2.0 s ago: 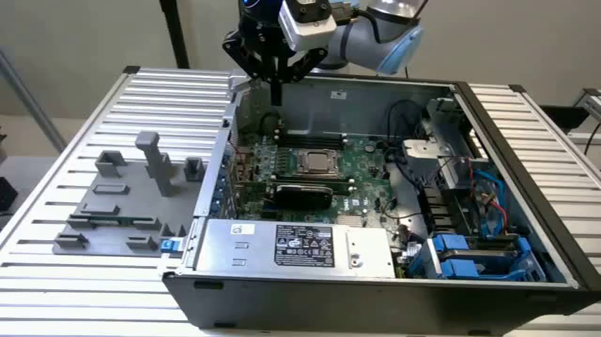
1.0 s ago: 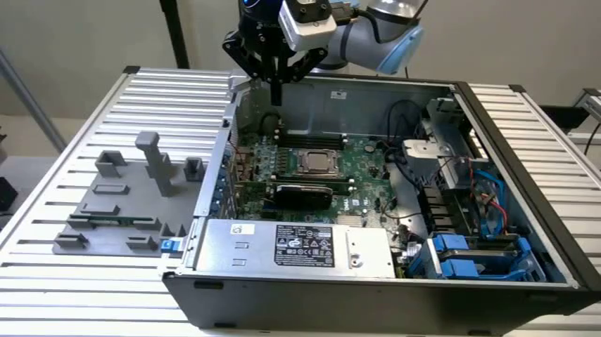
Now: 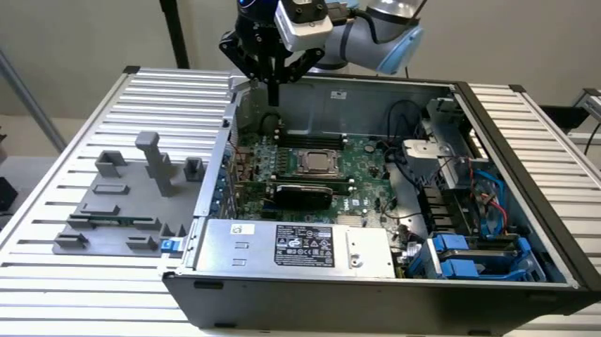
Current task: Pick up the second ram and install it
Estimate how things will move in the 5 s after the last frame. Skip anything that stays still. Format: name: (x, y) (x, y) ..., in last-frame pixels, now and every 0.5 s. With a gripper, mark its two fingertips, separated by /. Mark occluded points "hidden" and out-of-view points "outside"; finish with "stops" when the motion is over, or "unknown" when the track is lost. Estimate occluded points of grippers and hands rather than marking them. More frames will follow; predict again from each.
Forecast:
gripper: (275, 102)/(274, 102) (262, 104)/(261, 104) (245, 107)/(245, 106) (228, 109)/(227, 109) (211, 111)/(210, 111) (193, 113)/(192, 113) (175, 116)/(174, 116) (156, 118)/(156, 118) (137, 121)/(137, 121) (119, 125)/(118, 125) (104, 131)/(104, 131)

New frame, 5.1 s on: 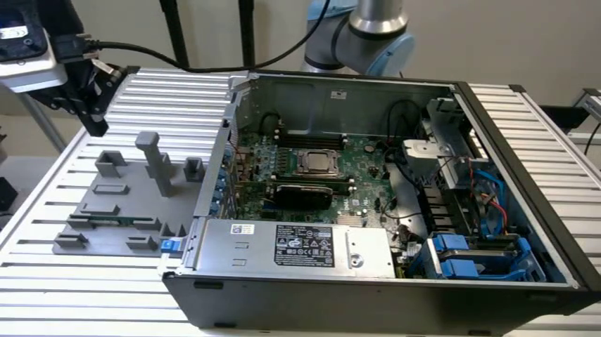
gripper: (102, 132)/(101, 132) (92, 137)/(92, 137) (88, 141)/(88, 141) (88, 142)/(87, 142) stops

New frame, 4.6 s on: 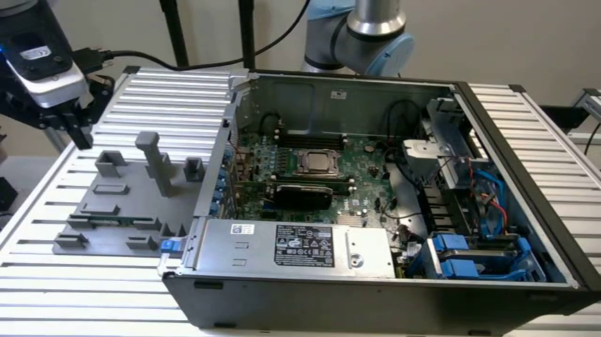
gripper: (87, 145)/(87, 145) (87, 147)/(87, 147) (88, 148)/(87, 148) (88, 150)/(87, 150) (88, 151)/(88, 151) (88, 153)/(88, 153) (89, 155)/(88, 155) (89, 156)/(89, 156) stops

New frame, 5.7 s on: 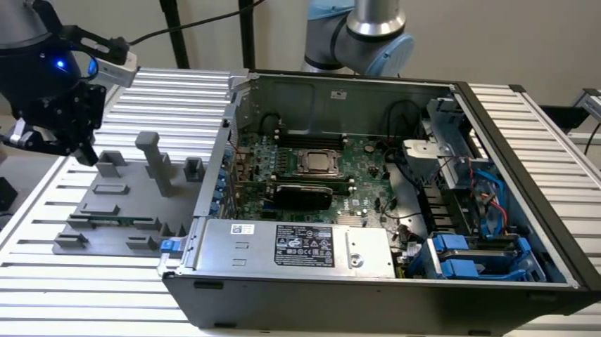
gripper: (90, 162)/(89, 162) (91, 164)/(90, 164) (91, 165)/(91, 166) (92, 167)/(92, 167) (93, 170)/(92, 170) (97, 167)/(90, 178) (99, 169)/(91, 183) (101, 173)/(94, 187) (103, 177)/(96, 191) (105, 181)/(98, 195) (108, 185)/(101, 199)

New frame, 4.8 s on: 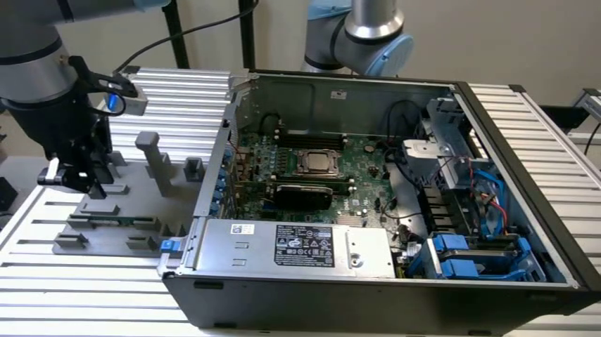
gripper: (107, 184)/(100, 197) (109, 188)/(102, 202) (110, 193)/(104, 206) (112, 197)/(105, 211) (111, 200)/(104, 214) (111, 204)/(105, 217) (113, 207)/(107, 221) (115, 210)/(109, 224) (118, 213)/(112, 227) stops

